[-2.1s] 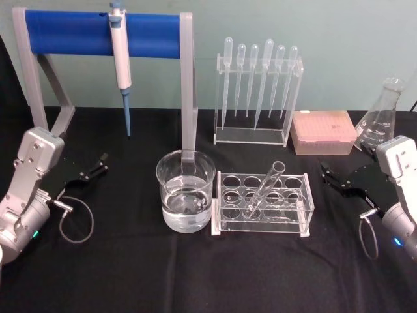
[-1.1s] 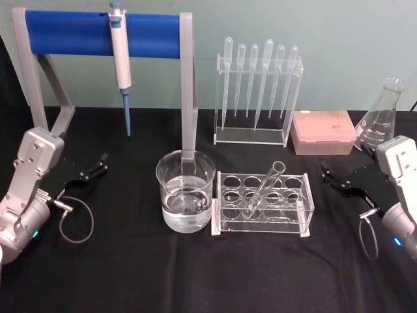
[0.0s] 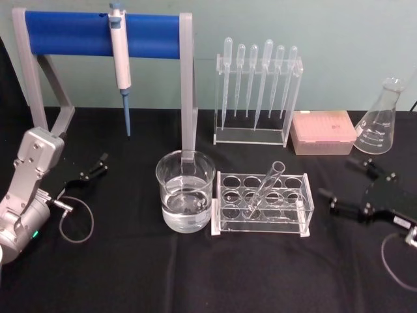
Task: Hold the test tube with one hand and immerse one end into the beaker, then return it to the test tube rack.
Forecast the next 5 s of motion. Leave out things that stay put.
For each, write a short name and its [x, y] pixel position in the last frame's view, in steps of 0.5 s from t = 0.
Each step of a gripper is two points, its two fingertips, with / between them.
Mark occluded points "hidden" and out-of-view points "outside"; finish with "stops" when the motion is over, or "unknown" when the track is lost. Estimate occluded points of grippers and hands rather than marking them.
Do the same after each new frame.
glass test tube: [265, 190] [265, 190] [265, 190] [264, 190] [263, 190] [263, 190] [265, 175] [267, 156] [270, 138] stops
robot's right gripper: [321, 198]/[347, 167] [294, 215]/[315, 180] [267, 207]/[290, 174] [254, 195]/[278, 163] [256, 191]/[275, 166] [263, 184]/[271, 174] [264, 180]/[270, 172] [266, 137]/[272, 128] [272, 119]/[277, 109] stops

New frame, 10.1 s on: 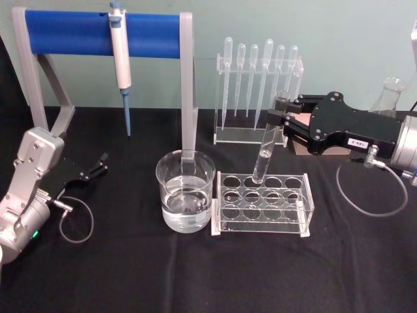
glass test tube: [270, 138] [269, 136] [262, 128] [241, 119] [208, 125] [197, 142] [195, 155] [192, 163] [193, 170] [193, 175] [193, 177]
robot's right gripper: [272, 119]/[277, 110] [272, 119]/[277, 110] [270, 118]/[275, 108] [245, 98]/[250, 88] [201, 100]/[206, 90] [195, 119]/[200, 110] [191, 140]/[197, 131] [189, 146]/[194, 137] [189, 156]/[194, 148] [188, 162]/[194, 153] [189, 163]/[194, 155]

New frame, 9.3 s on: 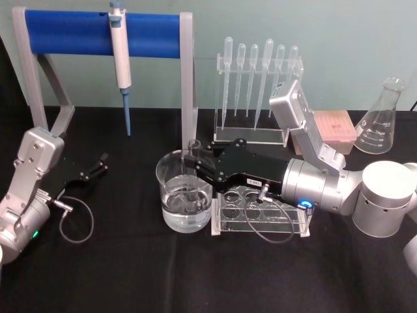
glass test tube: [193, 177] [193, 177] [193, 177] [193, 177] [193, 177] [193, 177] [193, 173] [192, 155] [199, 129] [223, 106] [263, 121]
robot's right gripper: [189, 163]/[194, 154] [189, 163]/[194, 154] [189, 163]/[194, 154] [188, 163]/[194, 154] [188, 163]/[194, 154] [189, 163]/[194, 154] [188, 163]/[194, 154] [189, 143]/[194, 134] [192, 110]/[198, 101] [220, 87]/[227, 77] [264, 103]/[271, 94]

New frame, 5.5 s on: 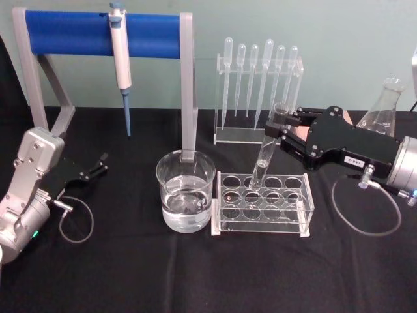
glass test tube: [268, 147] [268, 163] [267, 167] [266, 171] [265, 179] [262, 185] [264, 188] stops
robot's right gripper: [269, 130]/[275, 120] [270, 149]/[275, 140] [269, 153]/[275, 143] [268, 155]/[273, 146] [266, 164]/[271, 155] [263, 171]/[269, 162] [263, 172]/[268, 164] [257, 178]/[272, 154] [279, 108]/[312, 84] [310, 90]/[353, 82] [304, 113]/[345, 105]

